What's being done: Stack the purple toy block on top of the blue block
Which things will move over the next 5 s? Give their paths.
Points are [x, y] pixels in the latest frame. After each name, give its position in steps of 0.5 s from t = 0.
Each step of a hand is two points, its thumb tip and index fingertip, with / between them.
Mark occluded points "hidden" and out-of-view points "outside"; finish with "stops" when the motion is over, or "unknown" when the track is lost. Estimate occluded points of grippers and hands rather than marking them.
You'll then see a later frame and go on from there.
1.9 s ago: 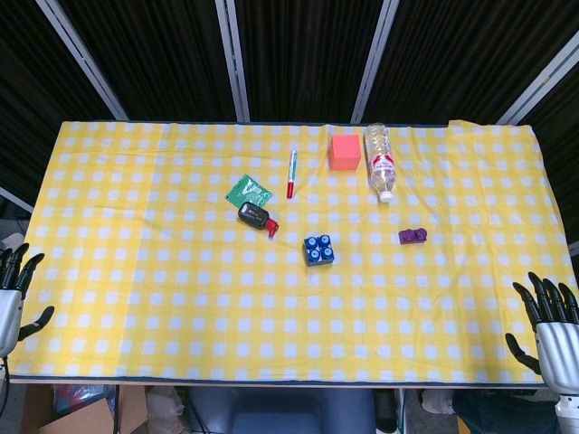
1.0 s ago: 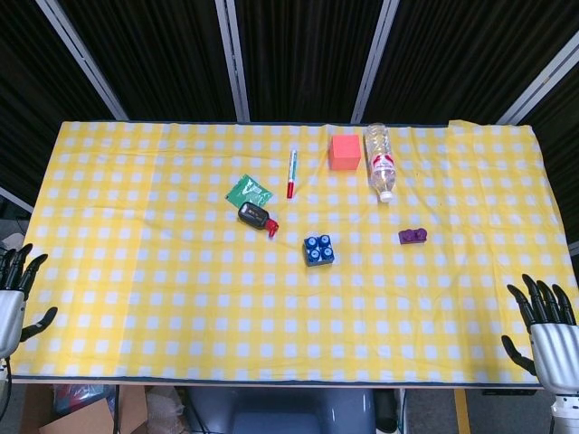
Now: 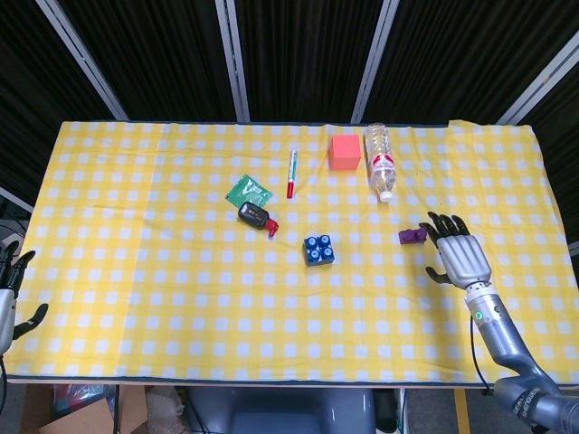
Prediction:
purple toy block: [413, 236] [413, 236] [413, 236] [413, 236] [413, 236] [413, 236] [413, 236] [413, 239] [409, 238] [393, 245] [365, 264]
left robot hand: [46, 305]/[34, 252] [45, 304]/[33, 251] [46, 302]/[35, 250] [50, 301]/[40, 250] [48, 301]/[39, 250] [47, 301]/[38, 250] [50, 300]/[41, 250] [52, 300]/[42, 250] [53, 300]/[46, 250] [57, 300]/[49, 250] [58, 302]/[52, 251]
right robot hand: [427, 268]/[420, 224] [415, 258]/[406, 220] [411, 249]/[404, 218] [411, 249]/[405, 223] [410, 249]/[405, 227] [412, 246]/[407, 227] [415, 244]/[411, 226] [414, 245]/[412, 231] [410, 244]/[407, 231] [393, 253]/[391, 239] [366, 272]/[363, 257]

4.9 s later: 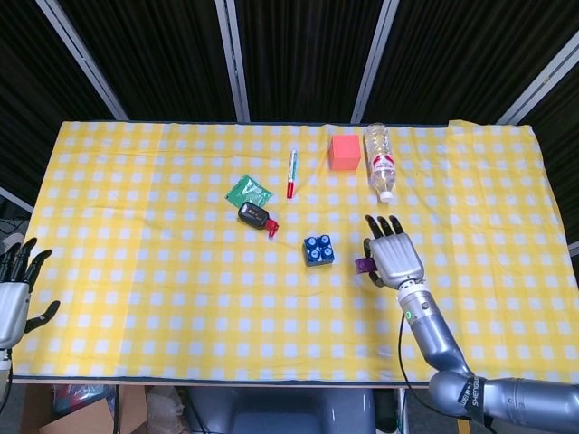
purple toy block: [370, 264] [345, 265] [326, 262] [320, 258] [320, 256] [322, 256] [323, 255] [325, 255] [325, 257] [325, 260] [326, 262]
left robot hand: [58, 302]/[52, 250] [59, 304]/[54, 253] [56, 304]/[50, 253] [48, 301]/[39, 250] stops
right robot hand: [371, 272]/[368, 257] [345, 273]/[342, 257] [325, 271]/[322, 254] [320, 267]/[316, 249] [322, 265]/[318, 248] [325, 265]/[320, 248] [325, 265]/[321, 247] [327, 265]/[323, 247] [327, 266]/[323, 249] [327, 269]/[323, 252] [329, 270]/[324, 253]

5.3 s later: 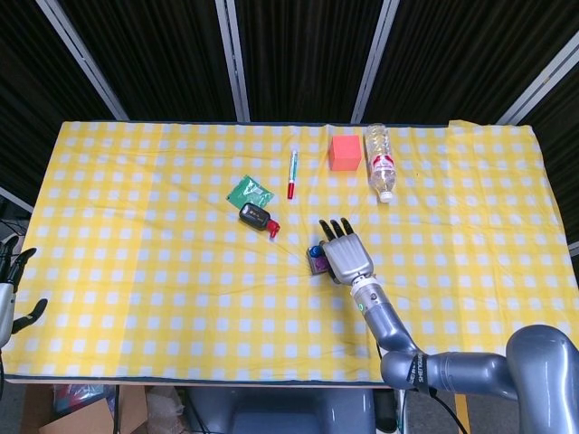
purple toy block: [327, 262] [327, 263] [327, 262] [329, 266] [329, 269] [327, 269] [329, 269] stops
blue toy block: [322, 259] [322, 259] [322, 259] [324, 264] [324, 266] [322, 267] [324, 266] [326, 267] stops
right robot hand: [329, 270]/[325, 253] [329, 271]/[325, 254] [329, 270]/[325, 253] [332, 275]/[326, 257] [332, 278]/[325, 258] [331, 278]/[323, 258] [332, 278]/[325, 257] [333, 282]/[326, 258] [334, 286]/[325, 257] stops

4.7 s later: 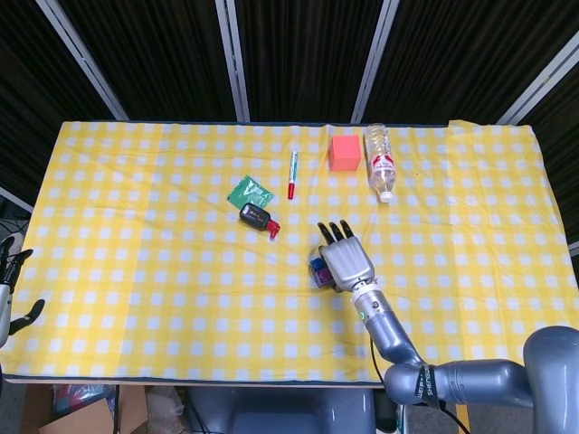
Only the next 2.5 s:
right robot hand: [333, 286]/[323, 256] [339, 285]/[329, 254] [340, 293]/[330, 264] [335, 295]/[325, 265] [357, 306]/[349, 277] [417, 333]/[416, 306]

